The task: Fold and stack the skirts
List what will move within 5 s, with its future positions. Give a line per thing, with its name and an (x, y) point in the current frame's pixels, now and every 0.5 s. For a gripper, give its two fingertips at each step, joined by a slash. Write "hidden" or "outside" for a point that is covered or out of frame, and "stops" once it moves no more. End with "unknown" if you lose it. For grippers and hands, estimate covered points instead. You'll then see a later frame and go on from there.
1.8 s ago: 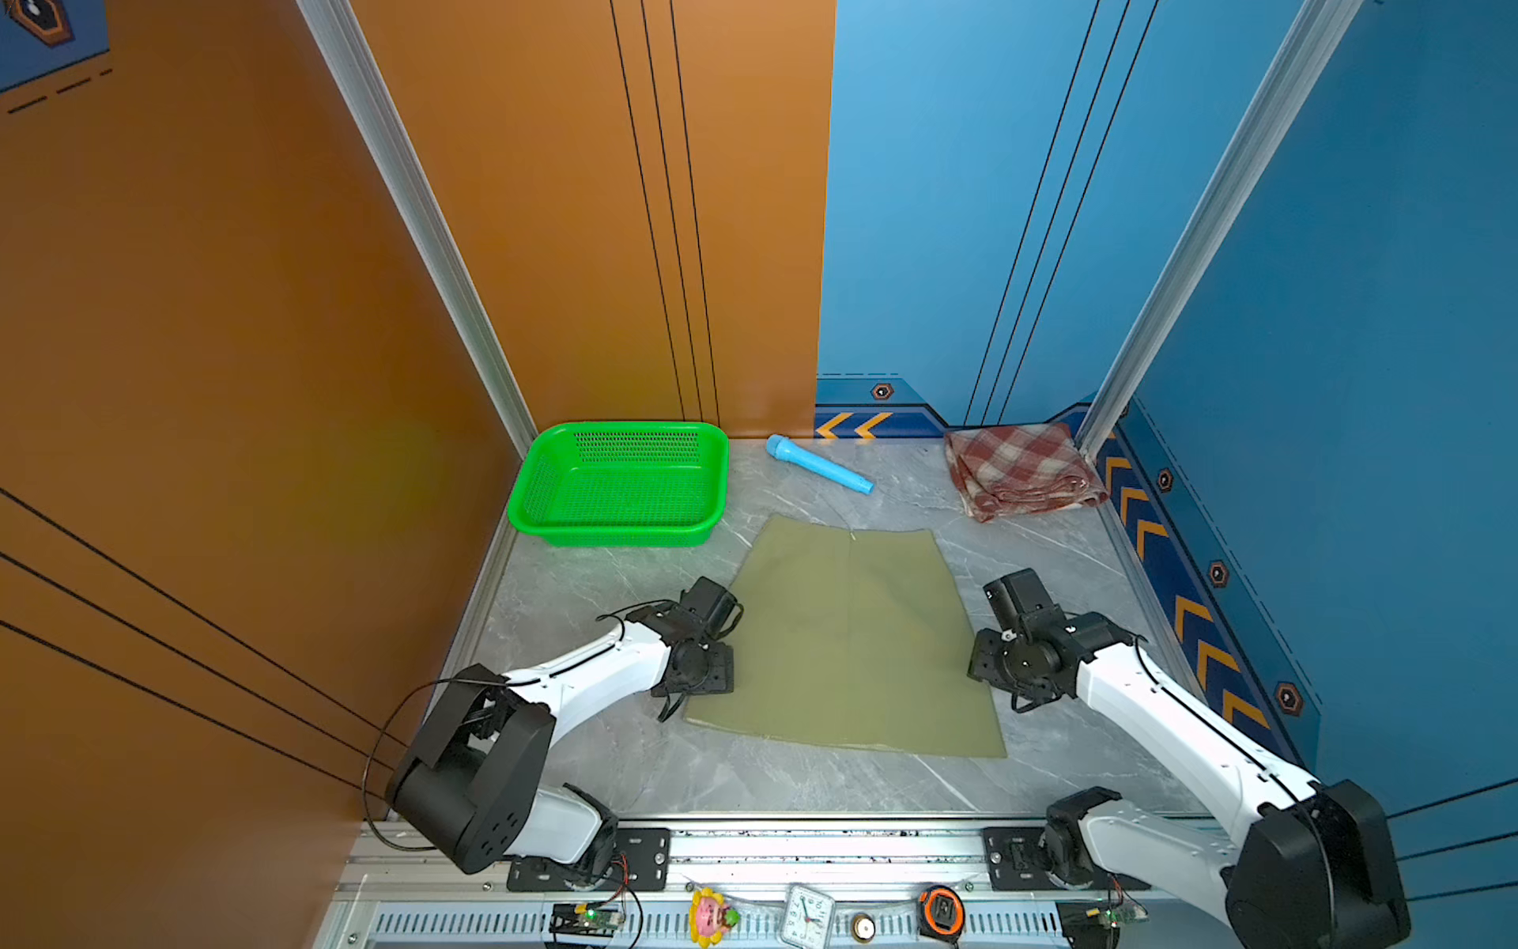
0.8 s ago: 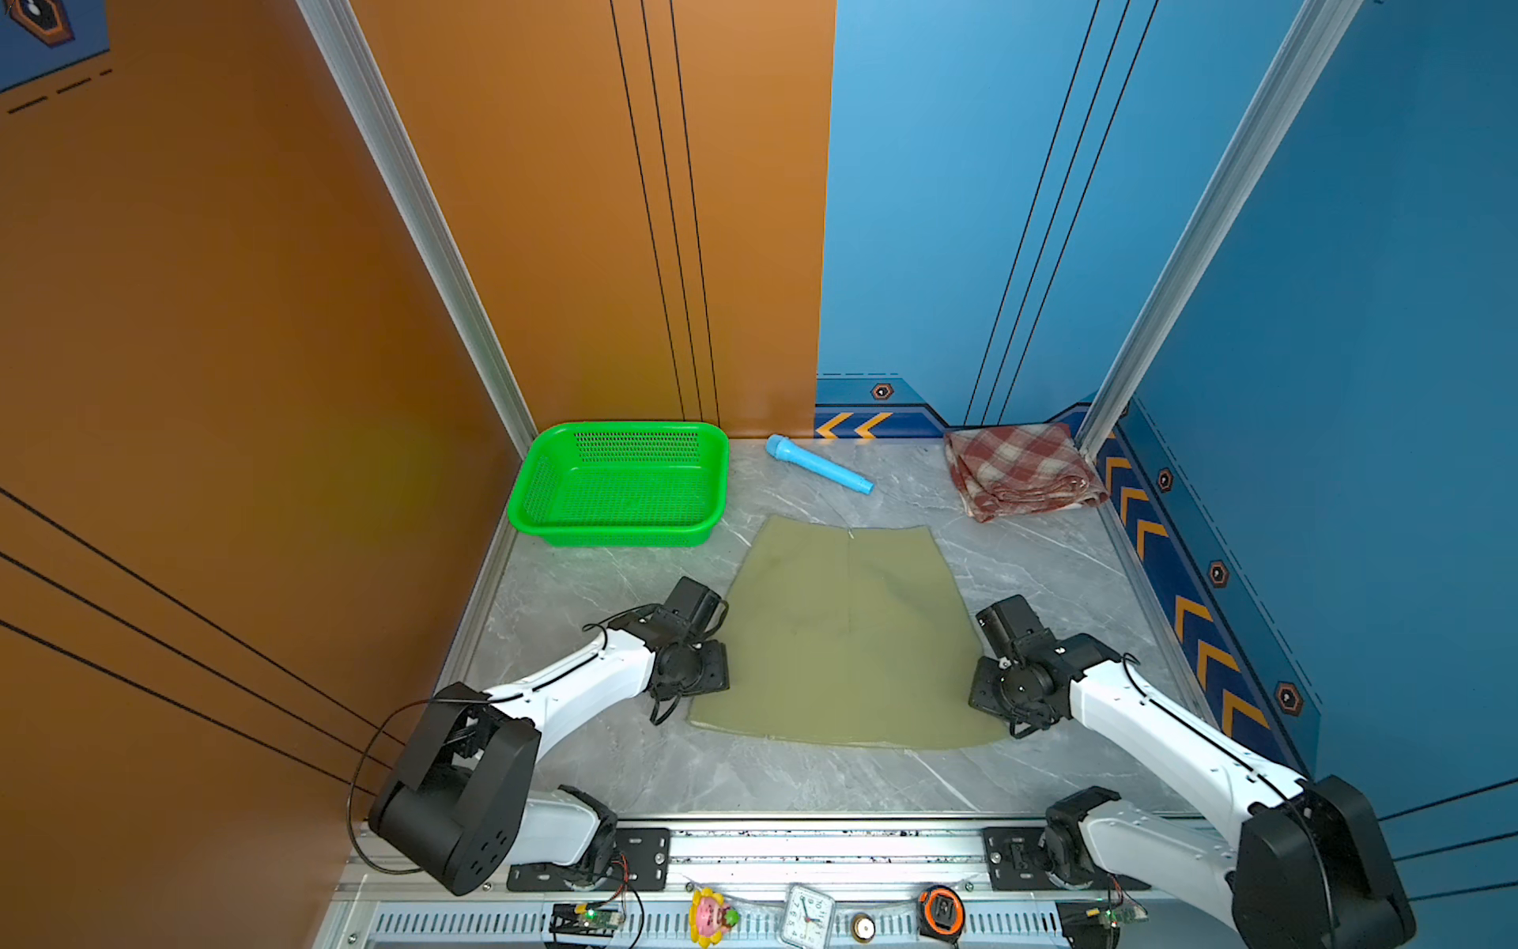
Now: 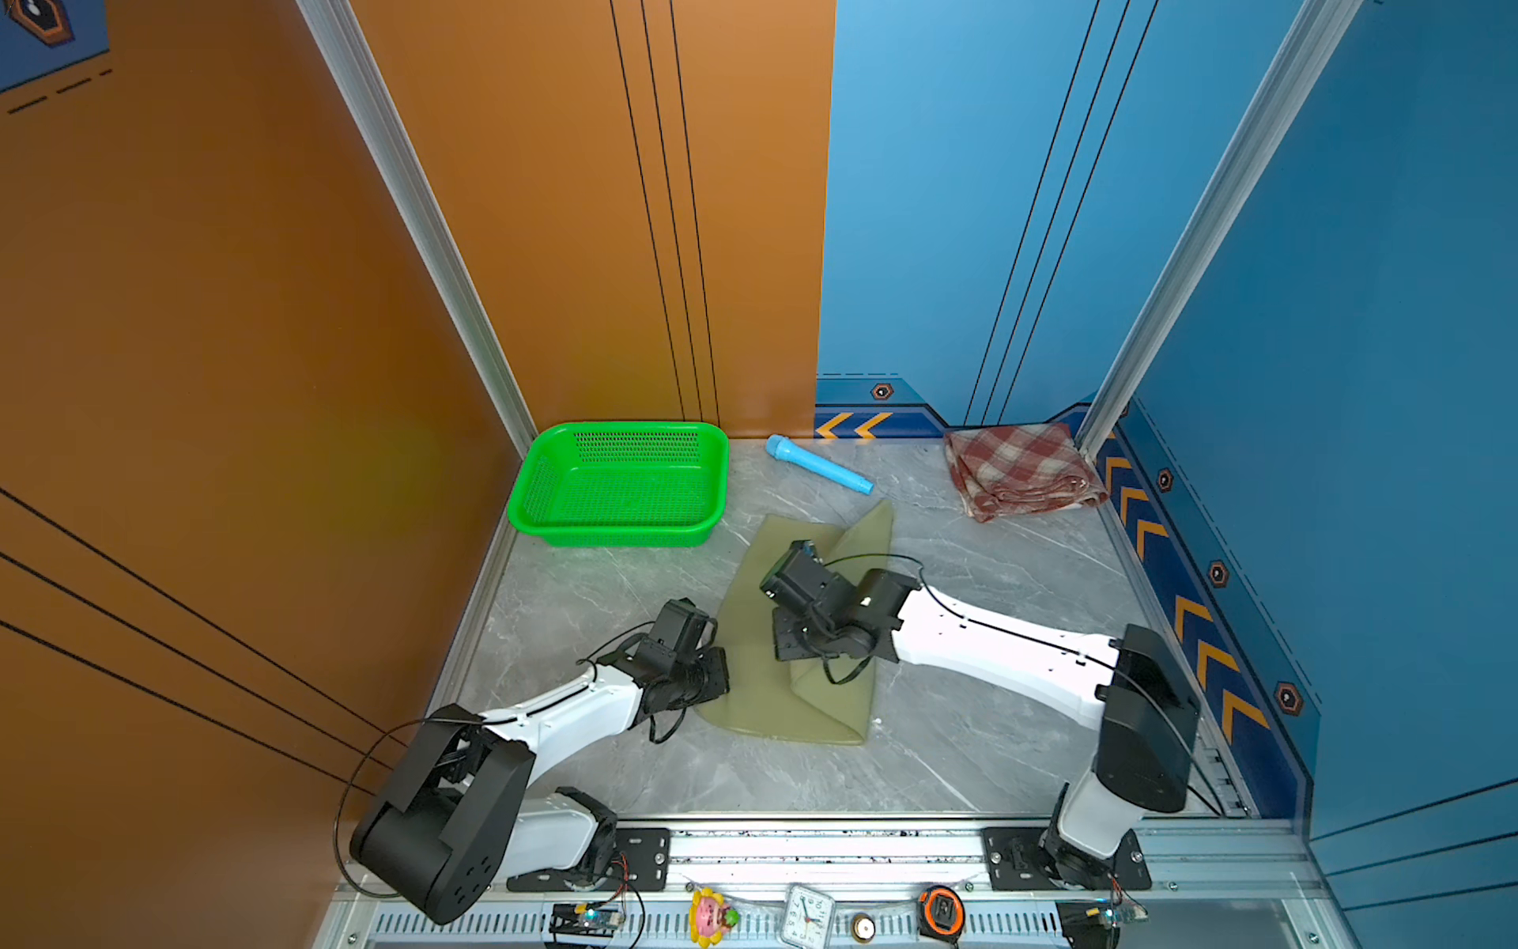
olive green skirt: (806, 636) (831, 635) (861, 632) (881, 641) stops
robot's left gripper: (723, 681)/(723, 680) (728, 688)/(729, 688) (839, 700)/(878, 711) (749, 668)/(787, 664) (689, 655)/(724, 638) (690, 659)/(724, 641) (689, 659)/(724, 642) (691, 664)/(728, 648) (764, 591)/(808, 595) (765, 561)/(806, 568) (765, 563)/(792, 566)
robot's right gripper: (791, 634)/(792, 634) (820, 588)/(869, 602) (956, 551)/(1008, 582) (855, 586)/(902, 586) (801, 612)/(827, 603) (819, 603)/(820, 603) (805, 598)/(806, 597) (825, 639)/(863, 626) (948, 648)/(997, 669) (962, 662)/(998, 687) (959, 665)/(974, 676)

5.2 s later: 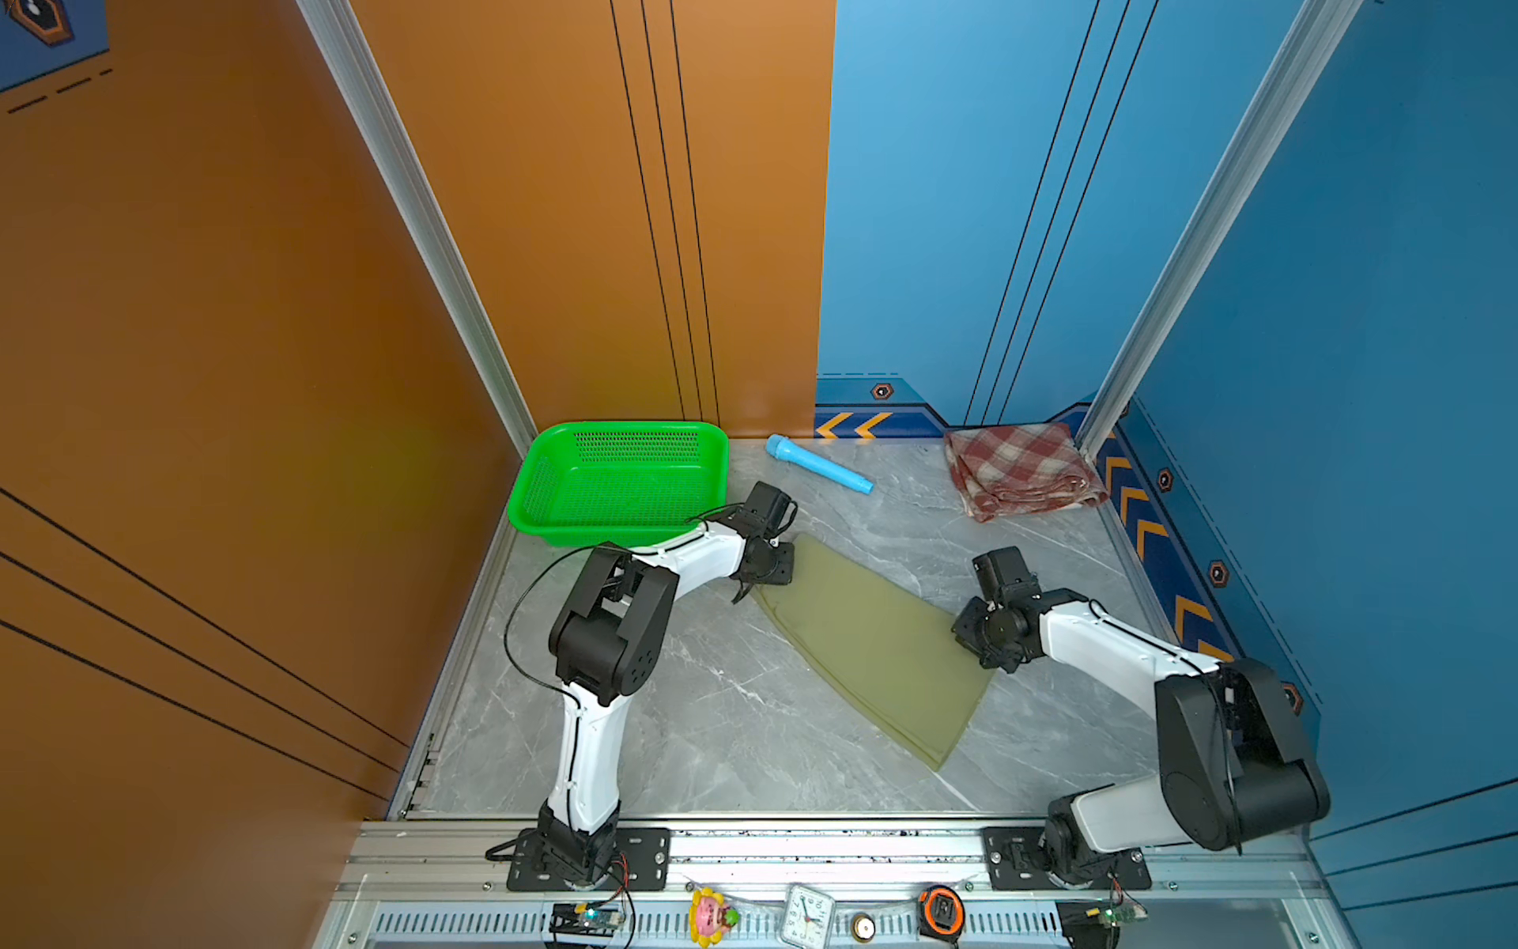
olive green skirt: (880, 645) (906, 645) (904, 645) (904, 645) (893, 644) (854, 640) (836, 637) (819, 636) (820, 645) (821, 654) (819, 661)
robot's left gripper: (769, 572)/(787, 573) (764, 646)/(793, 646) (744, 631)/(783, 626) (767, 632)/(801, 630) (782, 631)/(784, 631) (741, 595)/(744, 596) (766, 586)/(768, 587) (836, 611)/(837, 612) (840, 603)/(842, 605) (720, 619)/(723, 620) (709, 649)/(712, 649)
robot's right gripper: (962, 638)/(975, 648) (949, 577)/(979, 596) (988, 618)/(1021, 642) (998, 621)/(1028, 646) (991, 638)/(1022, 662) (956, 634)/(983, 650) (910, 637)/(913, 638) (869, 633)/(870, 634) (875, 636)/(879, 640) (906, 626)/(918, 632) (846, 615)/(870, 622)

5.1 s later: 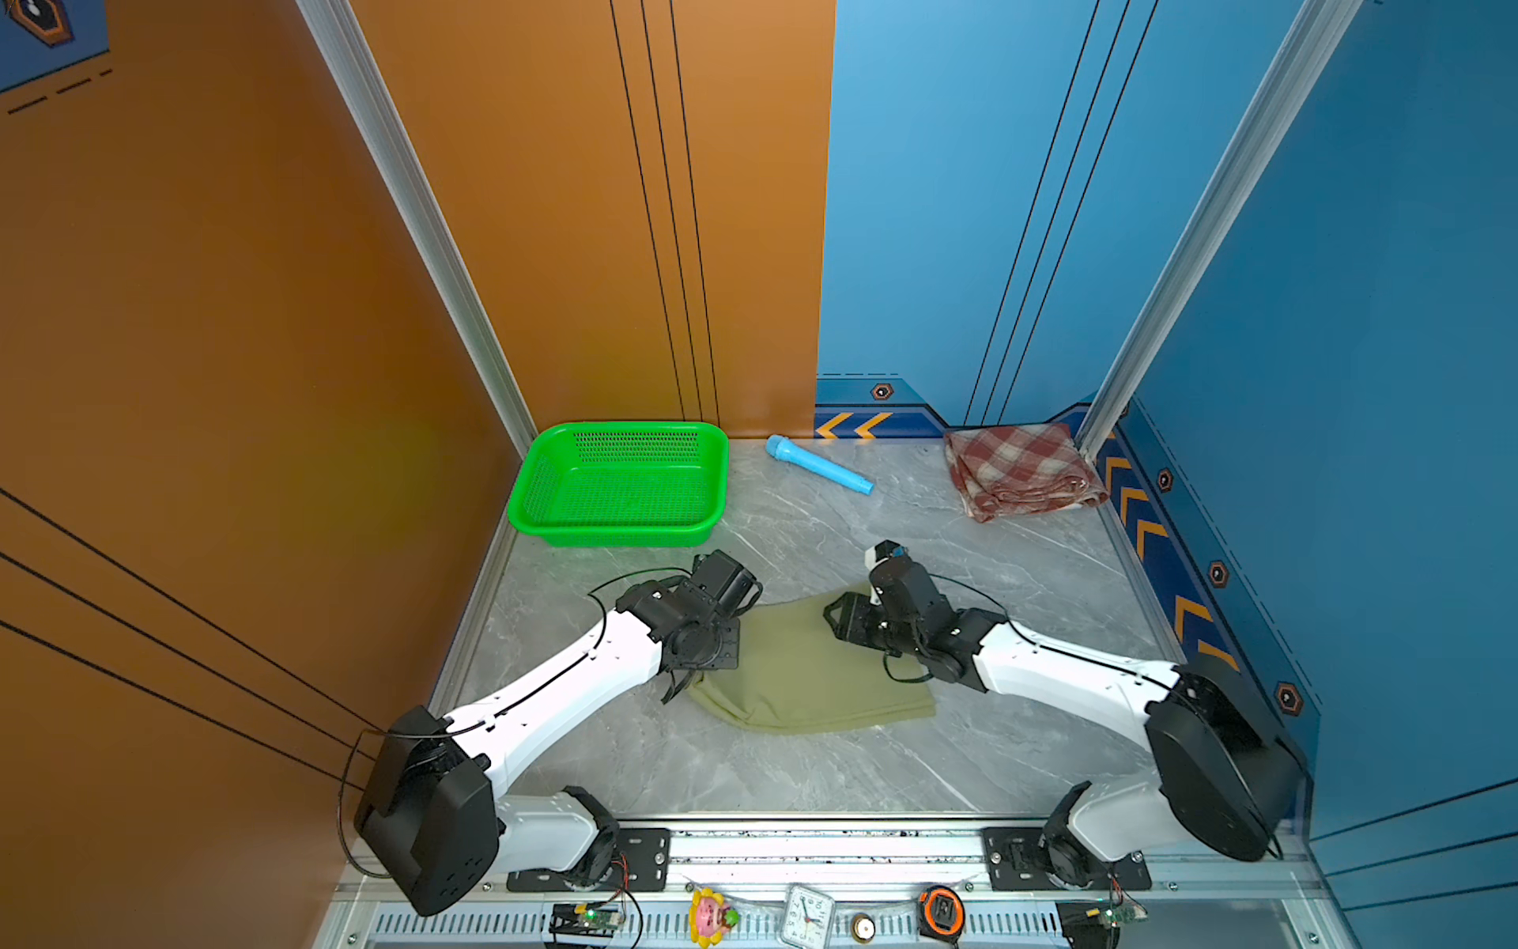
olive green skirt: (818, 662) (821, 662) (835, 655) (856, 654) (866, 651) stops
robot's left gripper: (710, 649)/(713, 649) (730, 625)/(733, 626) (776, 616)/(778, 617) (790, 605)/(792, 605) (817, 603)/(820, 604) (870, 625)/(872, 626) (896, 633)/(934, 653) (886, 617)/(934, 637) (871, 638)/(915, 659) (879, 641)/(915, 655) (891, 647)/(892, 647)
robot's right gripper: (827, 612)/(850, 618) (780, 614)/(794, 619) (780, 605)/(797, 614) (877, 572)/(900, 586) (926, 640)/(947, 651) (913, 643)/(923, 649) (936, 636)/(955, 654) (945, 641)/(968, 657) (945, 646)/(965, 662) (939, 655)/(953, 669) (932, 653)/(943, 664)

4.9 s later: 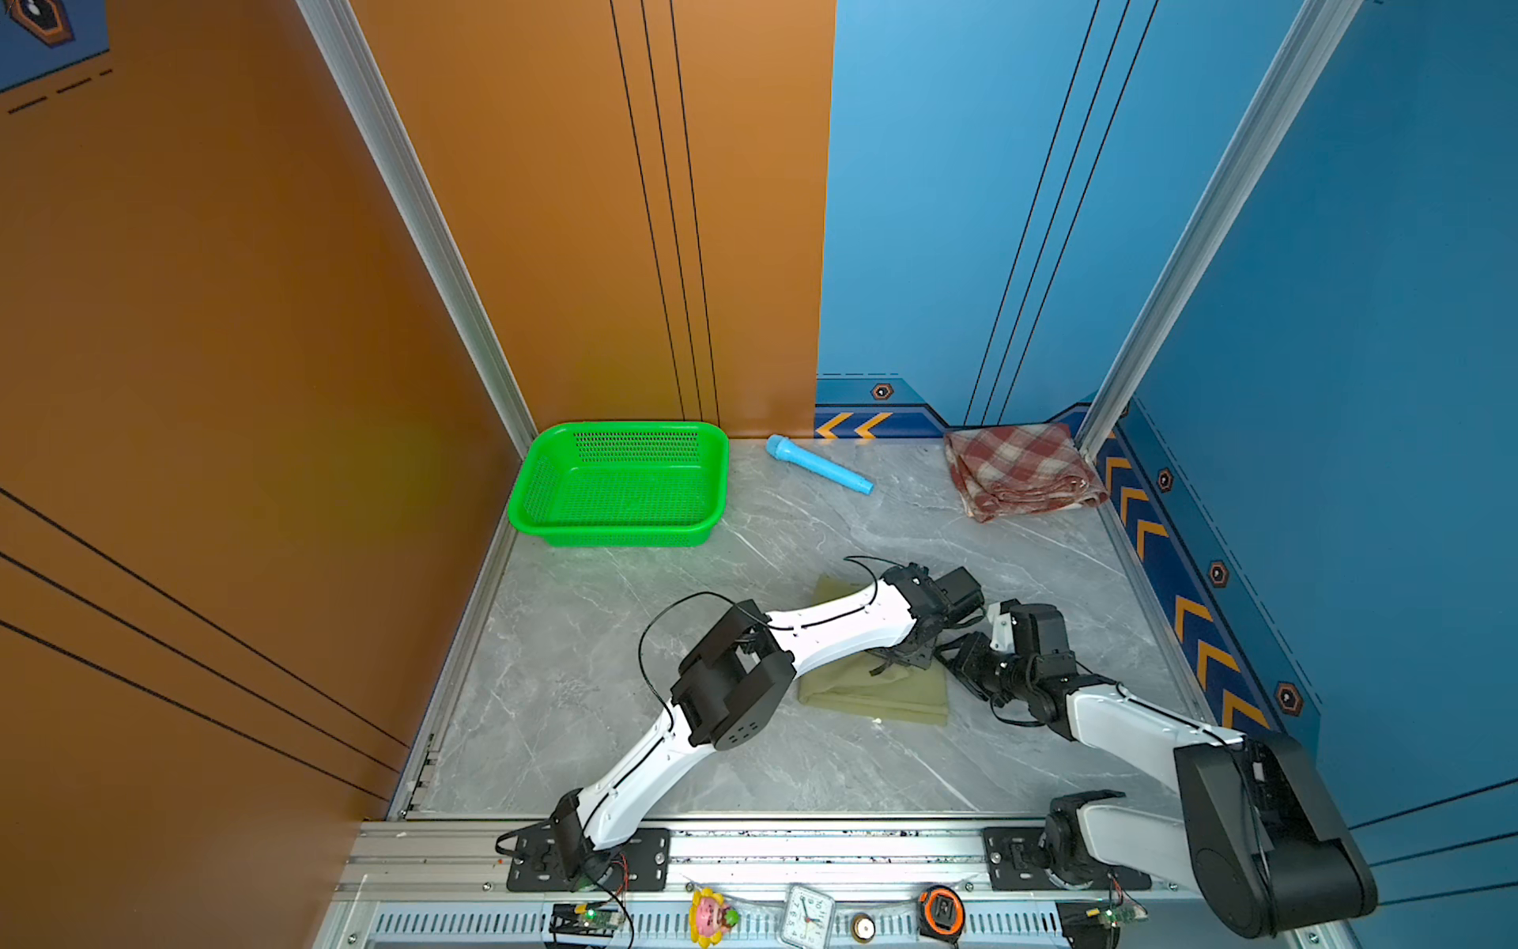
robot's left gripper: (888, 647)/(895, 649) (888, 643)/(890, 644) (896, 625)/(897, 625) (918, 624)/(920, 625) (915, 632)/(917, 632) (915, 654)/(921, 656) (907, 641)/(950, 651) (849, 613)/(890, 615) (868, 599)/(908, 601) (852, 594)/(886, 592) (851, 583)/(884, 583)
robot's right gripper: (934, 653)/(947, 665) (925, 657)/(930, 661) (926, 659)/(927, 660) (920, 655)/(921, 657) (939, 648)/(956, 666) (957, 655)/(975, 676) (954, 645)/(976, 670) (922, 652)/(947, 670) (929, 657)/(932, 659) (925, 650)/(928, 651) (923, 647)/(926, 648)

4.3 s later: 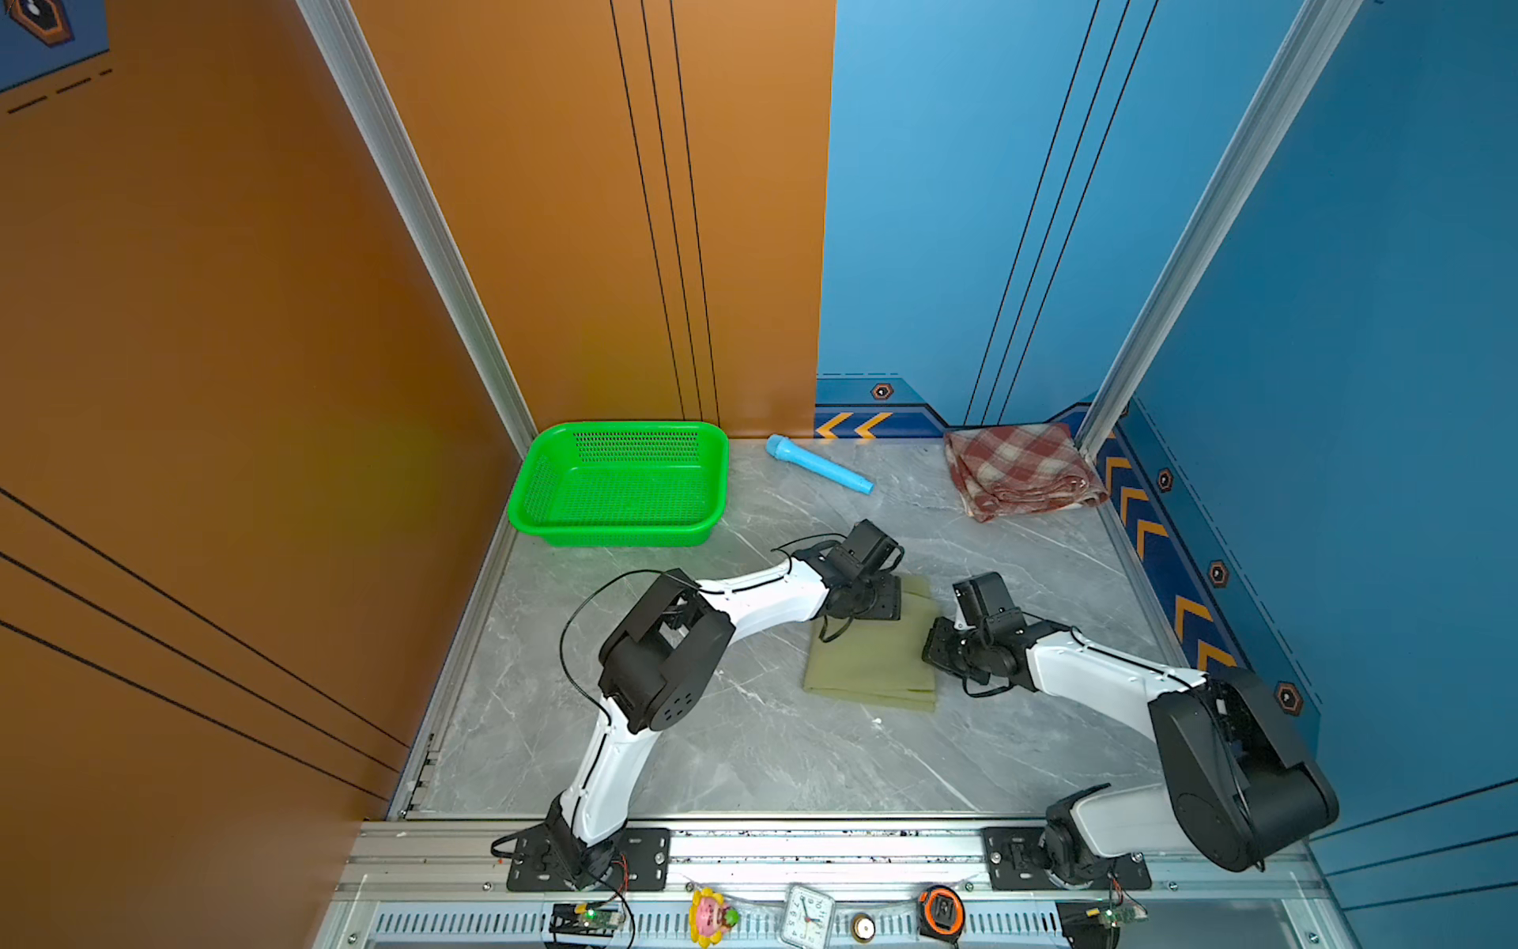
olive green skirt: (873, 641) (872, 638) (871, 636) (870, 633) (870, 633) (870, 633) (869, 632) (885, 610) (934, 543) (979, 481) (1005, 441)
robot's left gripper: (864, 603)/(900, 603) (848, 589)/(882, 588) (852, 585)/(886, 585) (857, 582)/(894, 590) (845, 605)/(879, 617) (846, 608)/(874, 618) (847, 607)/(874, 618) (833, 586)/(876, 601) (785, 533)/(844, 550) (782, 544)/(840, 563) (793, 544)/(848, 564)
robot's right gripper: (927, 653)/(930, 654) (923, 647)/(926, 648) (923, 646)/(926, 647) (936, 638)/(961, 654) (922, 634)/(944, 650) (908, 628)/(927, 642) (902, 629)/(905, 631) (904, 599)/(906, 601) (941, 521)/(942, 523) (1030, 434)/(1031, 436) (1047, 402)/(1048, 405)

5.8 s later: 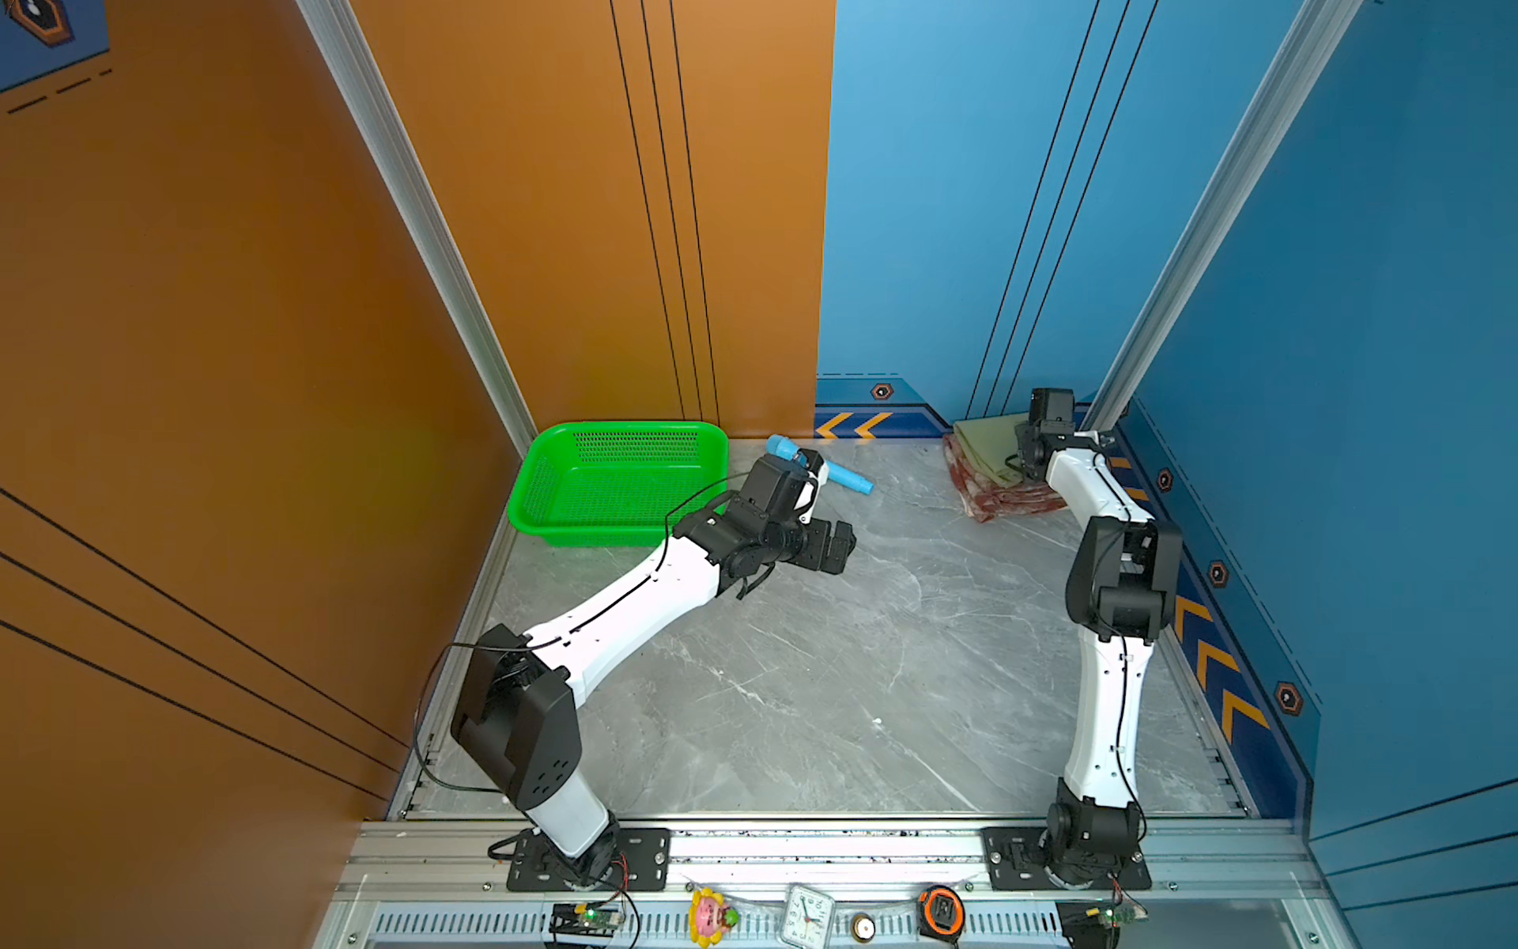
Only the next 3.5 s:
robot's left gripper: (798, 528)/(853, 542) (741, 519)/(799, 528) (610, 549)/(669, 533) (575, 591)/(634, 575) (570, 586)/(625, 572) (596, 576)/(652, 572) (595, 574)/(651, 571) unknown
robot's right gripper: (1035, 430)/(1041, 466) (1047, 454)/(1071, 507) (1035, 532)/(1094, 564) (1025, 576)/(1088, 597) (1023, 570)/(1084, 589) (999, 570)/(1058, 583) (999, 565)/(1058, 578) unknown

